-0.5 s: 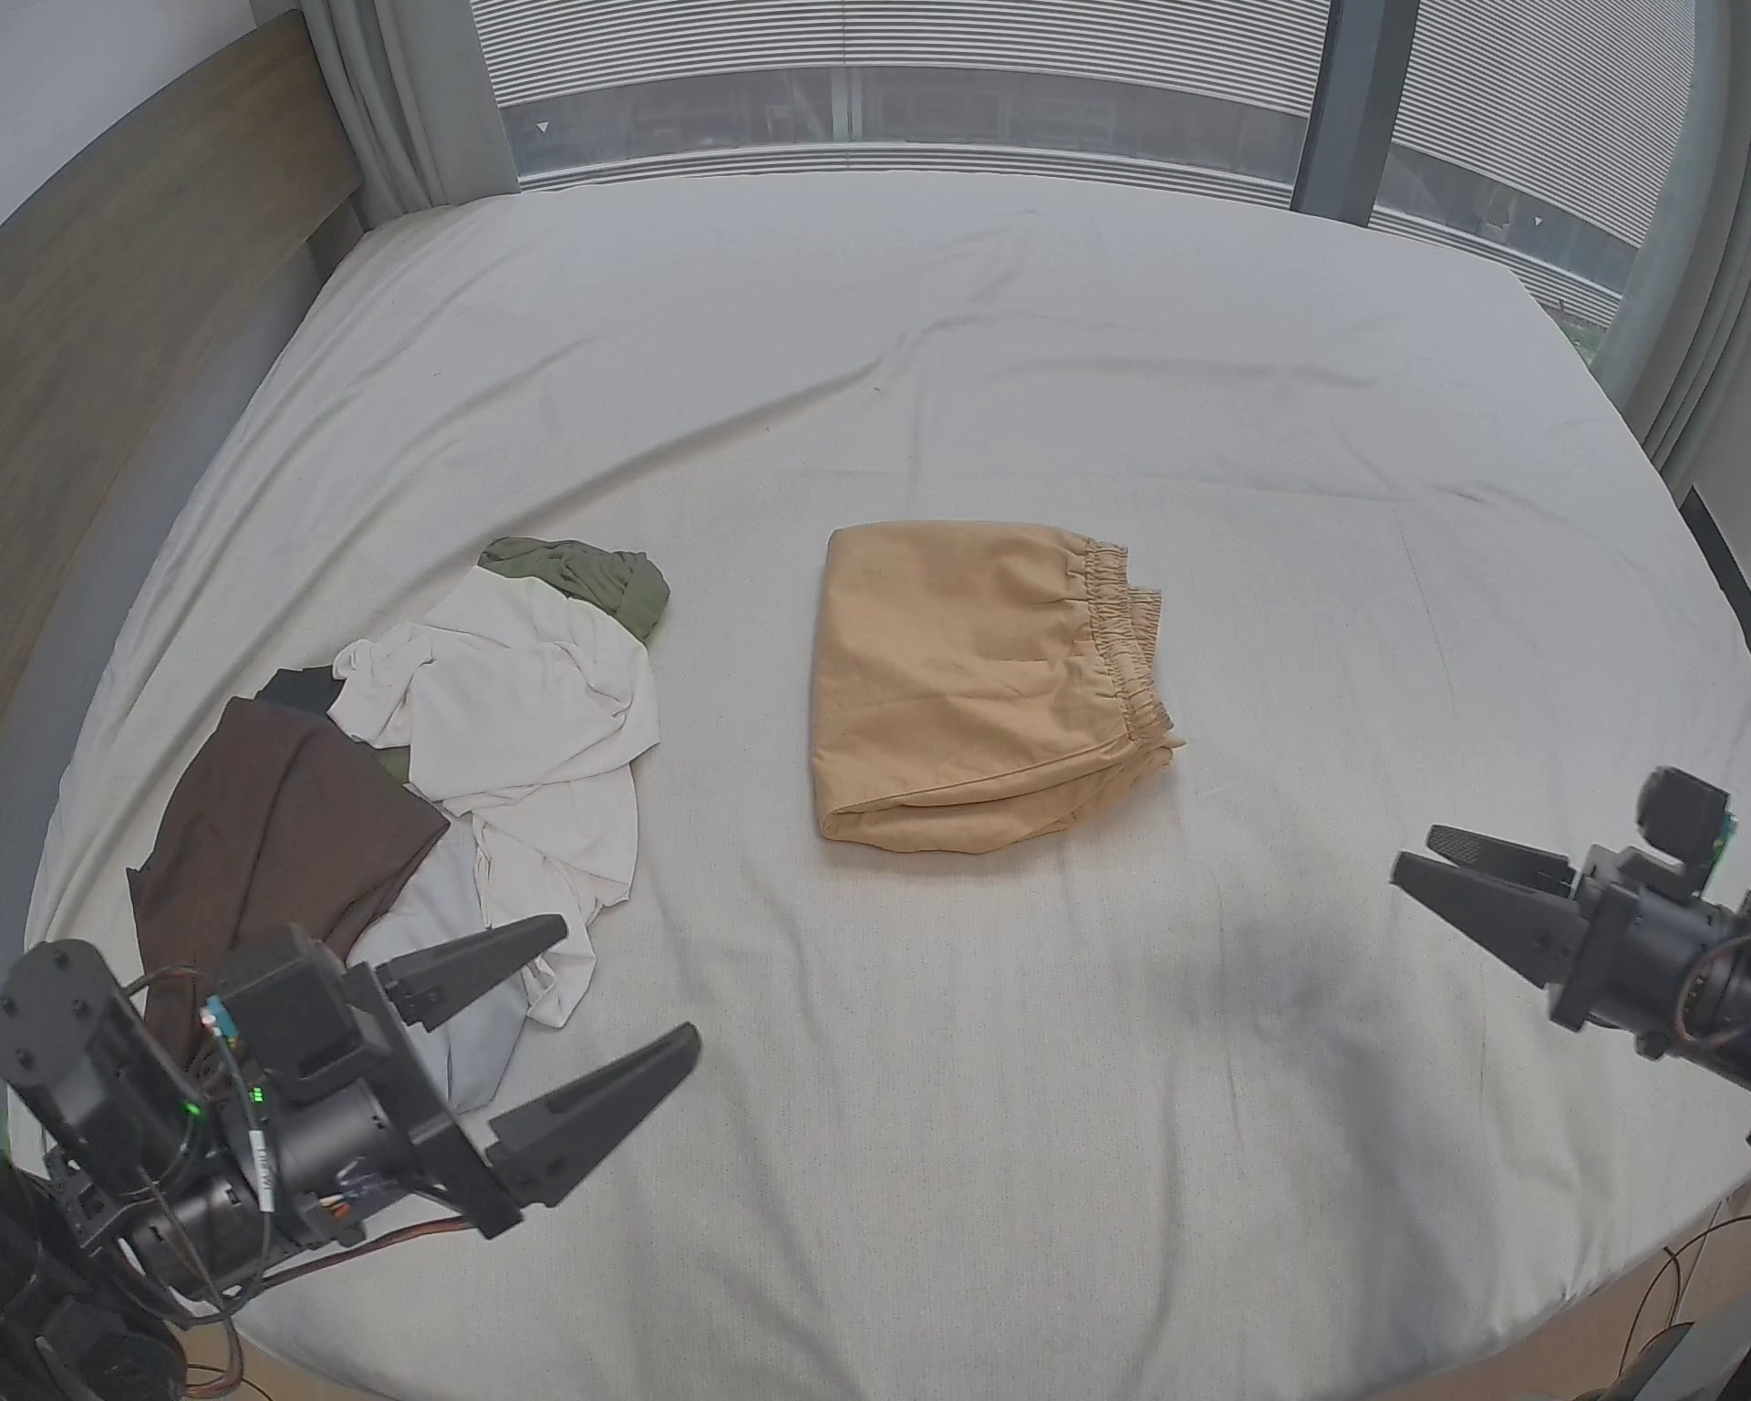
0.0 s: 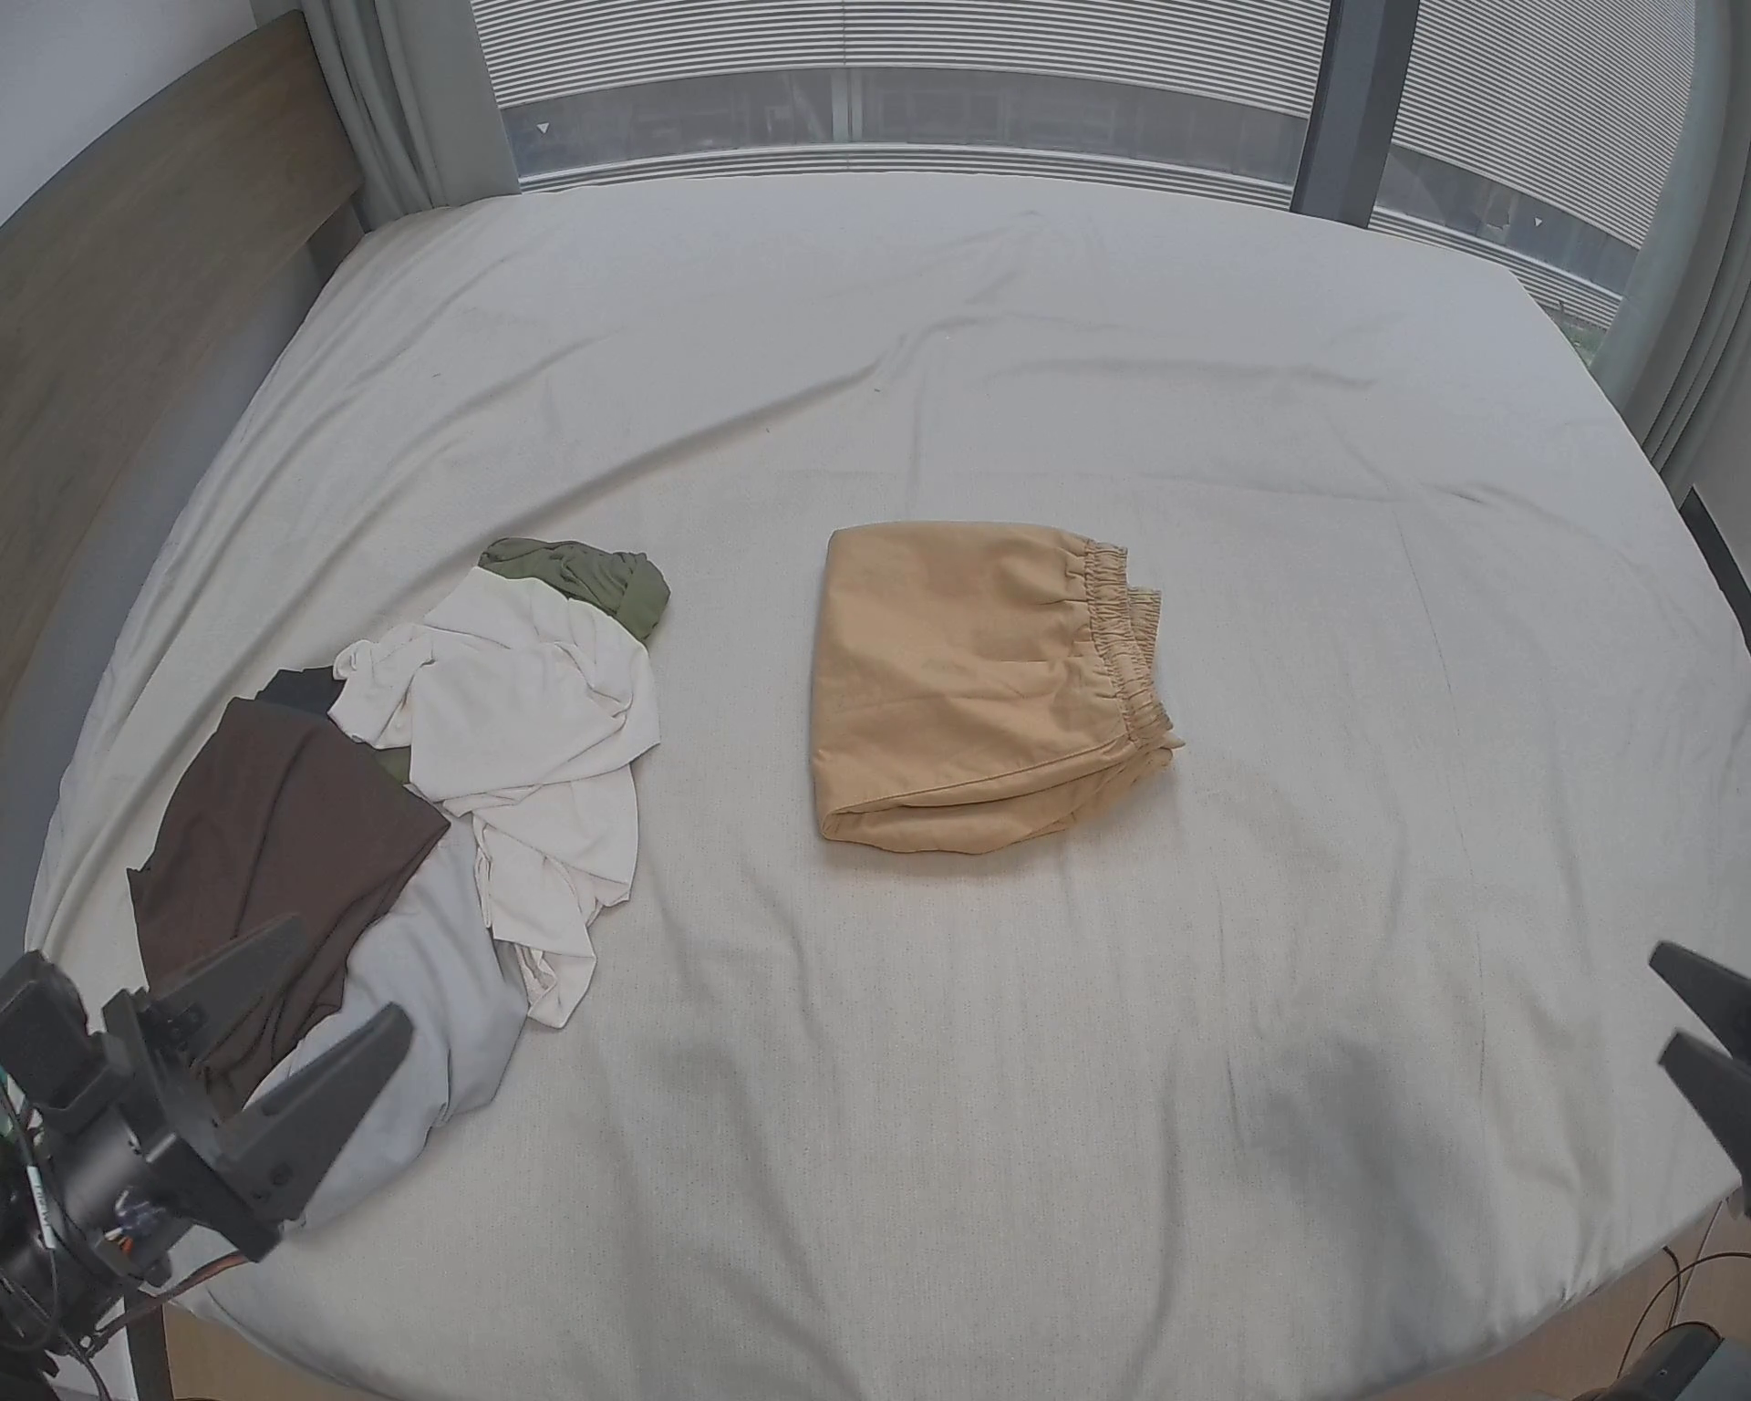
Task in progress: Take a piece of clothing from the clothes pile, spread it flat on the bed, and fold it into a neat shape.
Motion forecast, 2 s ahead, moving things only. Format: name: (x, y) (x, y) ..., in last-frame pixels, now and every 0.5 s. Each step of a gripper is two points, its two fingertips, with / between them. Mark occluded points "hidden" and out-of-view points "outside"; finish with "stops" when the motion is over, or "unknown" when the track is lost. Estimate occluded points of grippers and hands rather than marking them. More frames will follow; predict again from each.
robot's left gripper: (266, 928)/(361, 1020) (134, 1113)/(221, 1199) (125, 1182)/(227, 1280) (52, 1149)/(174, 1220) (81, 1171)/(207, 1248)
robot's right gripper: (1698, 1059)/(1684, 963) (1715, 1145)/(1742, 1050) (1682, 1125)/(1747, 1093) (1687, 1128)/outside (1651, 1168)/(1742, 1105)

